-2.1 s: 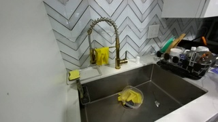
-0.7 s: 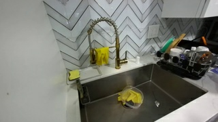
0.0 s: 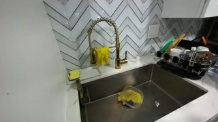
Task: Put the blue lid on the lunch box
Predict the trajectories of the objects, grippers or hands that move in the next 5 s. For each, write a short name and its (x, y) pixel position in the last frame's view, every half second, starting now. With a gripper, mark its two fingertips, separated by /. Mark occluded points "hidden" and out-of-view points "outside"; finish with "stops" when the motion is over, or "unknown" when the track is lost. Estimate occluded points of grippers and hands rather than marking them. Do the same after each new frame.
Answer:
blue lid: (215, 71) (215, 71) (216, 71) hidden hidden hidden hidden hidden (204, 36) (198, 40) (196, 42)
clear plastic lunch box: (214, 77) (213, 77) (214, 76) hidden hidden hidden hidden hidden (203, 41) (198, 45) (195, 47)
right gripper: outside outside outside outside outside outside outside outside (215, 35)/(215, 40) (209, 39)/(209, 43) outside

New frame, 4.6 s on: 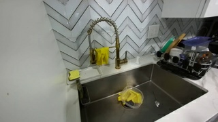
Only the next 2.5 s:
blue lid: (197, 41) (195, 43) (193, 45) stops
clear plastic lunch box: (197, 45) (195, 47) (193, 49) stops

